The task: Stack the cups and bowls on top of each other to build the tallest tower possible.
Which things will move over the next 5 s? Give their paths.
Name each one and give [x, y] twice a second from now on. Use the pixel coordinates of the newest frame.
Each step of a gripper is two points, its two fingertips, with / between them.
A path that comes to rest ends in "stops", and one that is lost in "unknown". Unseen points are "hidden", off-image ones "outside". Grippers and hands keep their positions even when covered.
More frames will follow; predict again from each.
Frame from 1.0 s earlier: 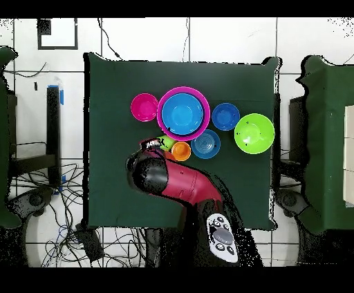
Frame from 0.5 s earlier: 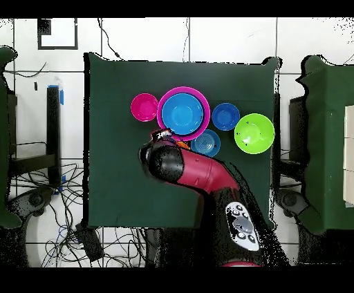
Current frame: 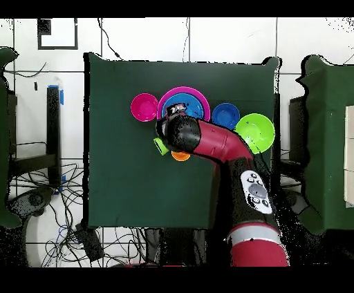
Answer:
gripper: [181, 115]/[181, 115] [185, 98]/[185, 98] [188, 86]/[188, 86] [185, 81]/[188, 92] [187, 87]/[187, 87] [187, 85]/[187, 85] [189, 85]/[190, 87] [188, 80]/[191, 91] [185, 86]/[188, 98] [183, 94]/[186, 105] [180, 104]/[183, 115]

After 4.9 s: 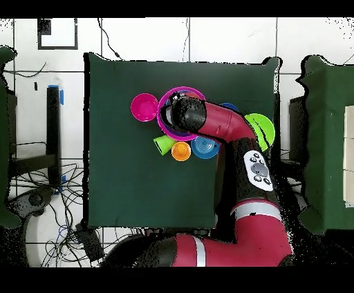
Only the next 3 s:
gripper: [181, 102]/[184, 113] [180, 105]/[184, 116] [186, 100]/[190, 111] [192, 91]/[197, 102] [199, 84]/[204, 94] [207, 76]/[215, 85] [205, 70]/[217, 75]

